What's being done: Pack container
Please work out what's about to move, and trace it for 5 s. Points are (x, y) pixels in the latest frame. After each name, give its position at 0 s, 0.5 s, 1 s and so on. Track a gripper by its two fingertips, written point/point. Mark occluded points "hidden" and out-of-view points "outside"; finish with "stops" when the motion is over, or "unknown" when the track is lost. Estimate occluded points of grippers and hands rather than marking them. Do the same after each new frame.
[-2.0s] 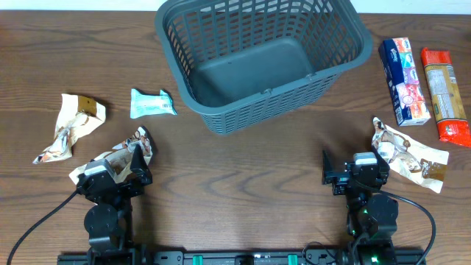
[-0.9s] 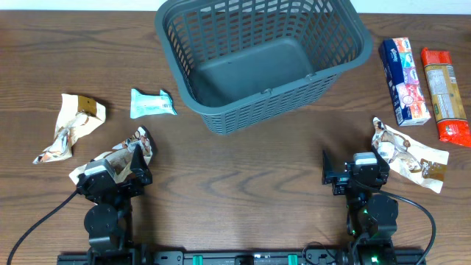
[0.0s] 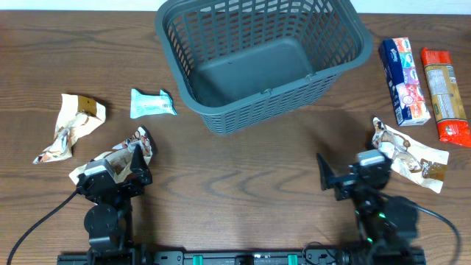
robot's left gripper: (96, 161)/(135, 152) (96, 161)/(134, 152) (122, 159)/(160, 160) (122, 141)/(166, 153) (136, 126)/(176, 145) (133, 119)/(178, 126) (139, 84)/(186, 89) (145, 100)/(190, 106) (147, 98)/(192, 105) (167, 109)/(209, 117) (226, 130)/(255, 138)
robot's right gripper: (323, 153)/(364, 143) (320, 183)/(359, 173) (321, 170)/(359, 160) (344, 107)/(390, 101) (365, 106)/(422, 87) (364, 65)/(420, 55) (344, 53)/(392, 40) (343, 39)/(386, 13) (348, 32)/(391, 10) (351, 18)/outside (340, 19)/(362, 7)

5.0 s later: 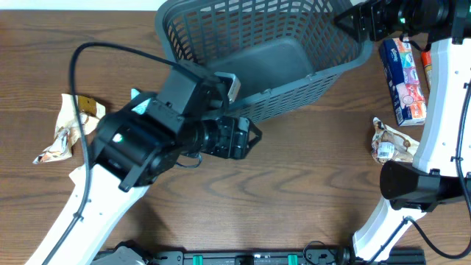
grey plastic basket: (263, 57) (263, 57) (263, 57) (263, 57) (263, 57) (263, 57) (263, 52) (267, 49) (276, 48) (286, 49) (292, 49)
robot's left gripper: (226, 130)/(255, 138) (240, 132)/(240, 132) (249, 138)/(250, 138) (255, 140)/(256, 140) (242, 133)/(243, 133) (235, 122)/(235, 123) (224, 110)/(225, 110) (228, 107)/(229, 107) (225, 103)/(225, 103) (210, 99)/(224, 100) (200, 97)/(234, 102)
robot's right gripper: (340, 19)/(362, 7) (346, 9)/(346, 9) (326, 16)/(326, 16) (320, 40)/(320, 40) (322, 47)/(322, 47) (323, 54)/(323, 54) (324, 57)/(324, 57) (330, 61)/(330, 61) (337, 63)/(337, 63) (326, 63)/(345, 60) (319, 60)/(351, 55)

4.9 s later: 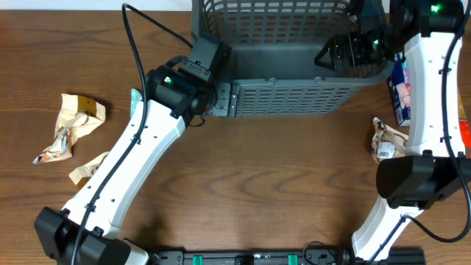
blue tissue multipack: (405, 82) (405, 82) (405, 82) (405, 82) (405, 82) (405, 82) (405, 82) (405, 82) (405, 82) (403, 82) (409, 71)
robot's left gripper: (200, 97)/(234, 102) (200, 96)/(234, 103) (177, 88)/(222, 98) (109, 88)/(165, 90) (92, 100)/(149, 100) (91, 103)/(147, 104) (90, 106)/(146, 108) stops
robot's right gripper: (319, 60)/(351, 55) (313, 47)/(344, 39) (318, 13)/(358, 0) (452, 20)/outside (468, 37)/outside (423, 69)/(468, 72) (405, 90)/(444, 88) (393, 100)/(428, 99) (394, 93)/(429, 91) (383, 107)/(414, 107) (397, 100)/(402, 100)

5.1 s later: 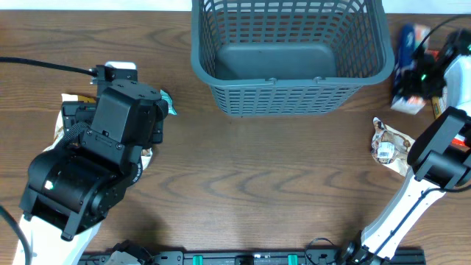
blue tissue multipack: (411, 68) (425, 13) (375, 14) (320, 28) (306, 41) (283, 65) (279, 67) stops
robot's right gripper: (404, 86)/(409, 87) outside (333, 14)/(339, 9) (316, 54)/(320, 51) (305, 69)/(328, 57) (309, 35)/(339, 21) outside (461, 45)/outside (453, 93)/outside (439, 104)/outside (450, 117)/outside

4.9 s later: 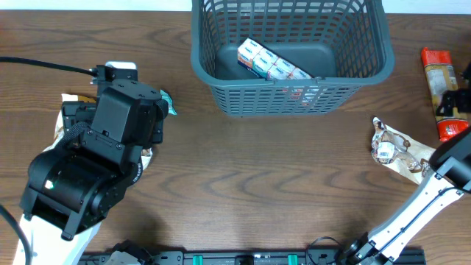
orange spaghetti packet: (445, 96) (445, 96) (445, 96) (445, 96) (447, 93) (449, 89) hidden hidden hidden (346, 10) (325, 27)
robot's right gripper: (446, 114)/outside (455, 115)/outside (428, 88)/(463, 84) (440, 93)/outside (429, 101)/(462, 102) (441, 101)/(453, 102) (442, 71)/(442, 71) outside outside outside (316, 37)/(316, 37)

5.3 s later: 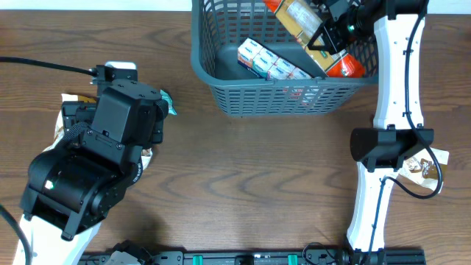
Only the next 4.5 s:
orange spaghetti packet: (312, 34) (298, 65) stops
robot's right gripper: (314, 45)/(315, 44) (306, 48)/(327, 30) outside outside outside (449, 81)/(470, 120) (408, 111)/(410, 145) (421, 127)/(427, 163) (419, 142)/(421, 180) (411, 138)/(405, 172)

